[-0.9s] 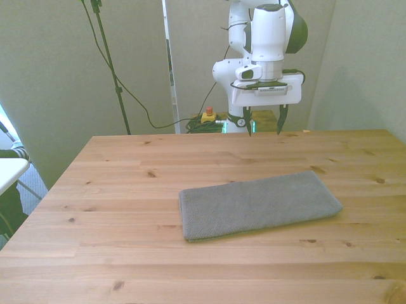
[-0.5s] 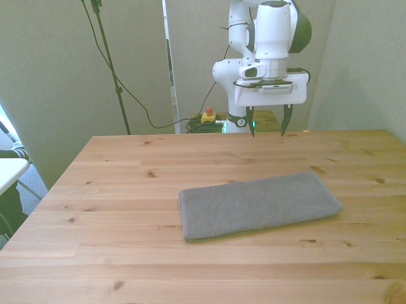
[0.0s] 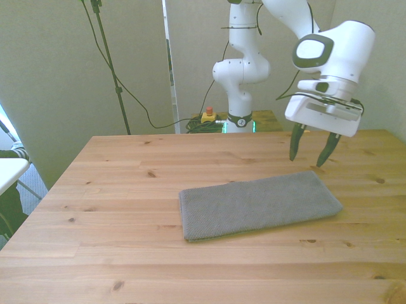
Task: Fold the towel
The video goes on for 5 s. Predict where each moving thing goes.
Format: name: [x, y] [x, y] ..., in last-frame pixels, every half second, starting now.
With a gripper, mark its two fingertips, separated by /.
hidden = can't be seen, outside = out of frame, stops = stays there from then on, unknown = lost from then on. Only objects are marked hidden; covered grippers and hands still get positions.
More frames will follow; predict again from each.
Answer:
gray towel: [256, 206] [256, 206] [256, 206] [256, 206] [256, 206] [256, 206] [258, 204] [239, 201] [209, 205] [198, 212] [190, 216]
gripper: [293, 158]/[317, 164] [316, 167]/[335, 177] [308, 173]/[327, 185] [302, 175]/[321, 187] [307, 179]/[322, 188] [308, 183]/[316, 188] [310, 175]/[311, 175] [260, 155]/[260, 155] [201, 155]/[201, 155] [177, 175]/[177, 175] [166, 179]/[172, 182]

